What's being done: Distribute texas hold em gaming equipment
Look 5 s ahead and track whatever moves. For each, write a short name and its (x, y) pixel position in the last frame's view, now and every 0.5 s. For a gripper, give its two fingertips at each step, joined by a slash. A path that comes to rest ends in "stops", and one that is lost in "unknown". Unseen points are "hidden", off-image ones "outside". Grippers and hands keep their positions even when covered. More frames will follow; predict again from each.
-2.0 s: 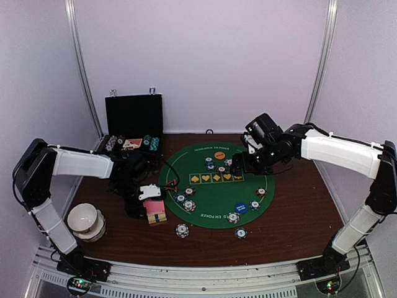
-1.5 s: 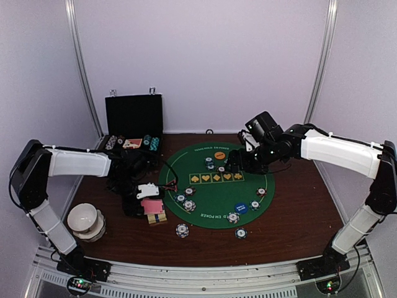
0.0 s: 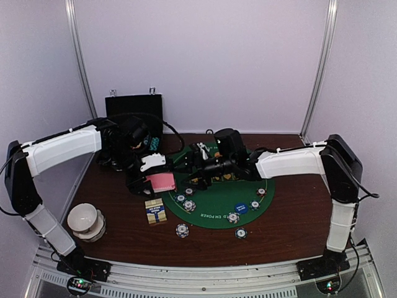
robot's left gripper: (152, 183)/(153, 197) (153, 178)/(155, 192) (153, 178)/(155, 192) (156, 171)/(158, 192) (161, 174)/(162, 190) (161, 176)/(162, 190) (160, 176)/(161, 191) (159, 177)/(159, 192) (156, 179)/(157, 194) stops
robot's right gripper: (170, 170)/(180, 184) (163, 174)/(169, 185) (158, 175)/(159, 179) (157, 177)/(158, 180) (156, 177)/(157, 181) (155, 173)/(157, 182) (159, 177)/(161, 185) (165, 178)/(169, 185) (170, 175)/(173, 181) (169, 175)/(171, 179) (170, 181)/(170, 181)

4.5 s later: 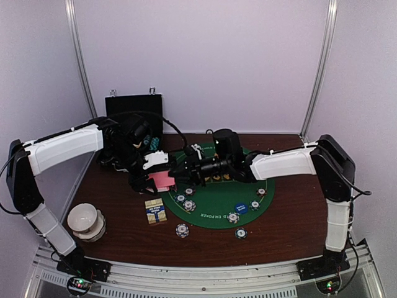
red-backed card deck: (158, 182) (155, 182) (147, 182) (146, 182) (146, 182) (147, 180) (149, 179) stops
red-backed playing card: (161, 179) (162, 180) (173, 160) (174, 173) (174, 176) stops
red-backed playing card: hidden hidden (145, 181) (145, 181) (145, 181) (147, 179) (149, 177) (150, 177) (151, 176) stops
robot's left gripper: (156, 179)/(156, 194) (154, 179)/(154, 194) (143, 178)/(145, 193) (143, 178)/(145, 193) (143, 179)/(145, 194) (145, 178)/(146, 193) (147, 176)/(149, 190) stops
robot's right gripper: (169, 175)/(171, 179) (170, 181)/(170, 181) (184, 160)/(184, 160) (179, 175)/(179, 175) (176, 169)/(186, 176) (177, 155)/(189, 165) (165, 173)/(175, 184) (156, 170)/(166, 181) (148, 173)/(157, 184) (149, 175)/(156, 184) (156, 173)/(161, 180)

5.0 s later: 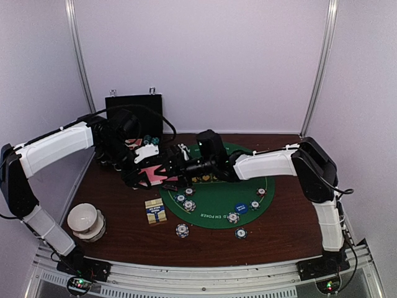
red-backed playing card: (153, 174) (155, 173) (166, 165) (199, 148) (215, 144) (217, 148) (218, 151) (218, 151) (218, 151) hidden (218, 151)
robot's right gripper: (156, 173)/(161, 180) (160, 173)/(162, 176) (173, 164)/(173, 165) (208, 145)/(209, 145) (220, 149)/(220, 149) (223, 145)/(224, 146) (222, 146)/(232, 155) (205, 148)/(217, 157) (175, 168)/(185, 177) (162, 172)/(171, 182) (153, 172)/(162, 182)

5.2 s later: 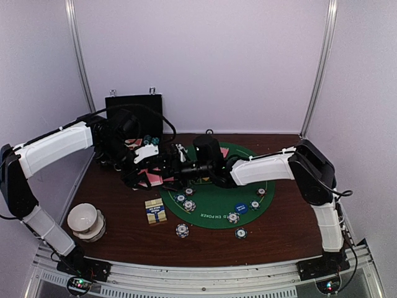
red-backed playing card: (150, 176) (151, 175) (154, 175) (163, 172) (179, 168) (196, 166) (222, 185) (236, 198) (237, 201) stops
robot's right gripper: (149, 171)/(157, 182) (151, 174)/(157, 183) (158, 172)/(163, 179) (161, 169)/(163, 173) (165, 173)/(165, 173) (208, 167)/(208, 167) (238, 187)/(238, 187) (241, 193)/(249, 196) (217, 167)/(231, 173) (164, 175)/(177, 184) (154, 174)/(165, 185)

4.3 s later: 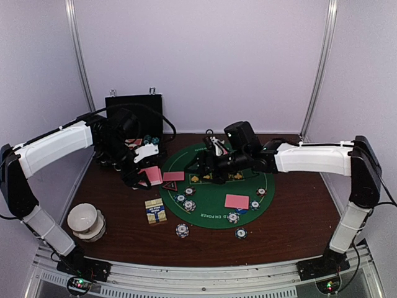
red-backed playing card: (150, 174) (150, 174) (150, 173) (151, 173) (153, 172) (154, 172) (154, 170) (170, 160) (180, 158) (172, 168) (173, 176)
robot's right gripper: (185, 170)/(199, 178) (159, 175)/(171, 185) (149, 174)/(160, 185) (149, 174)/(157, 185) (157, 171)/(163, 179) (162, 166)/(163, 169) (162, 168)/(163, 170) (175, 164)/(175, 164) (190, 151)/(190, 151) (178, 167)/(178, 167) (178, 171)/(183, 175)

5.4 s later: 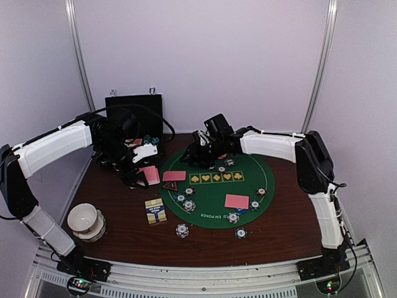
red-backed playing card: (147, 174) (147, 174) (148, 174) (148, 174) (148, 174) (149, 174) (150, 173) (150, 174) (150, 174) (153, 173) (155, 172)
robot's right gripper: (181, 162)/(189, 166) (176, 162)/(186, 170) (155, 169)/(164, 178) (147, 175)/(156, 185) (148, 176)/(155, 185) (156, 172)/(161, 178) (158, 171)/(164, 178) (149, 172)/(155, 179) (153, 174)/(158, 179) (158, 172)/(162, 177) (161, 171)/(162, 172)

